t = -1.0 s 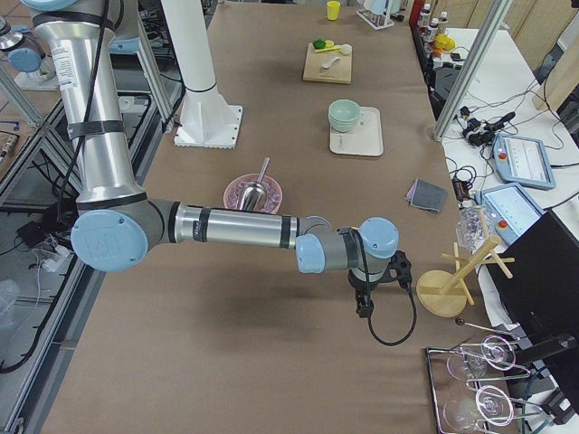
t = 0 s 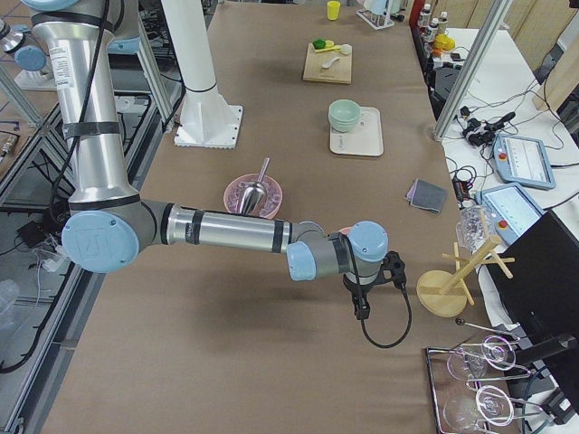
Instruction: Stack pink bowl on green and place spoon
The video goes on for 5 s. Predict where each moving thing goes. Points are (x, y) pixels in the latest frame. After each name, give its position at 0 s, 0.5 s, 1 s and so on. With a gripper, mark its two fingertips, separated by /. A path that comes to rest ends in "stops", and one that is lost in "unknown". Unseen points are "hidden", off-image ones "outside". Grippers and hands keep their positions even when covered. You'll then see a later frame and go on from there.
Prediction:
small pink bowl: (354, 246) (354, 246) (354, 246) (354, 244) (356, 237) (358, 229) (355, 196) (351, 152) (346, 108) stops
right gripper: (358, 316)/(364, 310) (358, 299)/(363, 293) (357, 281)/(362, 276) (357, 266)/(362, 260) (359, 257)/(364, 252) (360, 248)/(365, 243) (355, 212)/(359, 207) (347, 163)/(351, 159) (338, 115)/(343, 111) stops
left gripper: outside outside outside outside outside outside outside outside (338, 39)/(345, 42) (337, 47)/(343, 51) (335, 57)/(341, 60)

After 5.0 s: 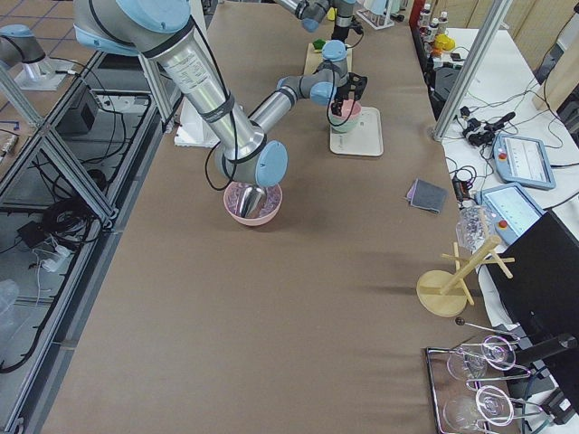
white spoon: hidden hidden hidden (351, 77) (351, 85) (350, 98) (350, 106) stops
right gripper: (336, 116)/(341, 111) (336, 115)/(341, 110) (340, 146)/(346, 141) (346, 181)/(351, 176) (349, 202)/(354, 198) (351, 217)/(357, 212) (354, 234)/(359, 229) (355, 253)/(361, 248) (357, 273)/(363, 267) (359, 286)/(364, 280) (360, 291)/(366, 284)
left gripper: (335, 57)/(341, 61) (336, 57)/(339, 60) (344, 64)/(347, 67) (353, 71)/(355, 74) (353, 70)/(357, 74) (349, 65)/(355, 69) (347, 61)/(354, 66) outside outside outside outside

